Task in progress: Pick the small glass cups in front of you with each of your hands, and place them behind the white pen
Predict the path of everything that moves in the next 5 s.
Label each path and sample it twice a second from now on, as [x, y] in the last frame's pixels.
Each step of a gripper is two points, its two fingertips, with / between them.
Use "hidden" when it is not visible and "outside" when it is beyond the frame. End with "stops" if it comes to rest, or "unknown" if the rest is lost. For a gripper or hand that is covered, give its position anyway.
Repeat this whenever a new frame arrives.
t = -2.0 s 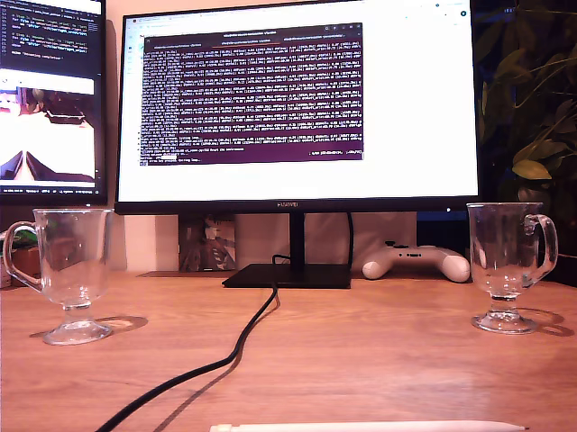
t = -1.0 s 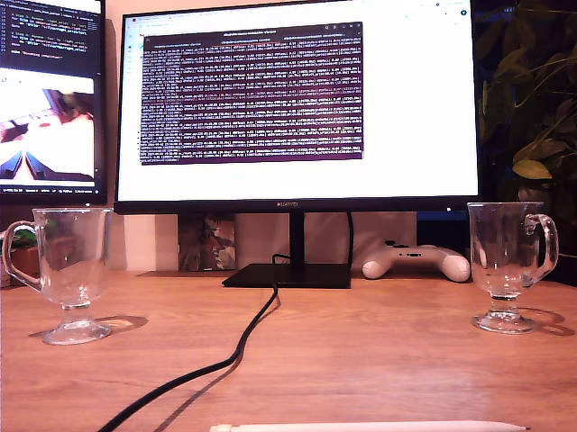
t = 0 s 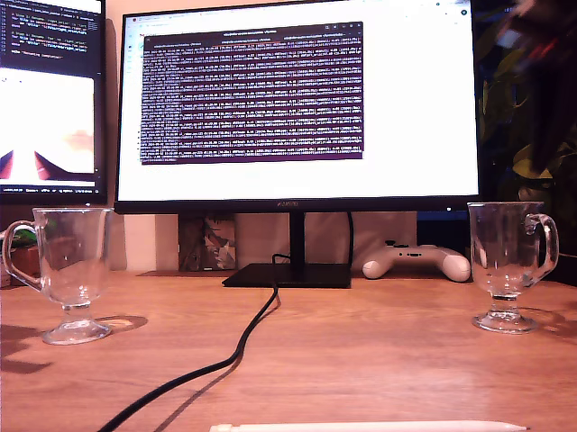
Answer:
clear glass cup with handle: [68, 271] [68, 271] [68, 271] [68, 271] [68, 271] [68, 271] [70, 271] [73, 272] [107, 246] [140, 221] [175, 202]
clear glass cup with handle: [508, 262] [507, 261] [506, 260] [495, 253] [490, 250] [490, 250] [489, 250] [488, 249] [470, 243] [452, 237] [434, 232]
left gripper: outside outside outside outside outside [13, 247]/[23, 236] [23, 248]/[32, 238] [33, 250]/[40, 241] [63, 226]/[70, 218] [93, 202]/[101, 194] [125, 184]/[133, 176]
right gripper: [539, 173]/[532, 169] [535, 200]/[528, 195] [530, 227]/[524, 220] [518, 234]/[512, 226] [511, 231]/[506, 224] [510, 231]/[505, 224] [509, 231]/[504, 224] [508, 230]/[503, 223] [498, 221]/[493, 214] [488, 211]/[483, 205] [477, 204]/[472, 197]

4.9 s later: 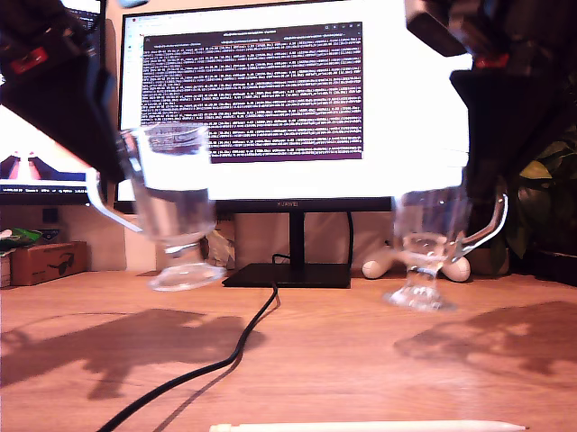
clear glass cup with handle: [167, 201] [207, 206] [241, 209] [262, 227] [273, 264] [274, 270] [275, 274] [274, 275] [276, 284] [281, 299] [281, 299]
clear glass cup with handle: [438, 232] [420, 233] [407, 236] [404, 245] [407, 260] [413, 275] [412, 290] [406, 293] stops
left gripper: [117, 183]/[125, 175] [156, 188]/[164, 180] [188, 192]/[196, 184] [208, 209]/[216, 200] [220, 240]/[227, 230] [222, 244]/[229, 234] [223, 248]/[230, 239] [222, 250]/[230, 238] [222, 250]/[231, 234] [213, 253]/[225, 234] [202, 229]/[214, 222]
right gripper: [480, 203]/[475, 197] [466, 206]/[462, 199] [455, 209]/[451, 201] [453, 215]/[448, 206] [456, 227]/[451, 217] [464, 239]/[459, 229] [466, 247]/[462, 236] [463, 244]/[461, 232] [467, 240]/[465, 228] [474, 233]/[472, 223] [495, 207]/[489, 197]

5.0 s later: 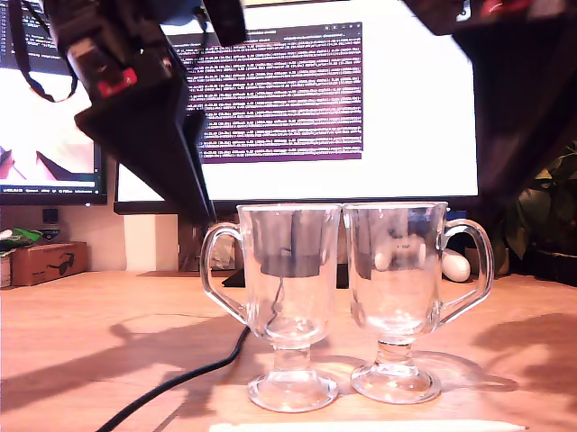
left gripper: [202, 229]/[214, 222] [119, 173]/[128, 168] [95, 158]/[101, 152] outside outside outside outside outside outside outside outside
right gripper: [495, 207]/[489, 197] [502, 159]/[495, 153] [517, 149]/[511, 144] [527, 177]/[523, 168] outside outside outside outside outside outside outside

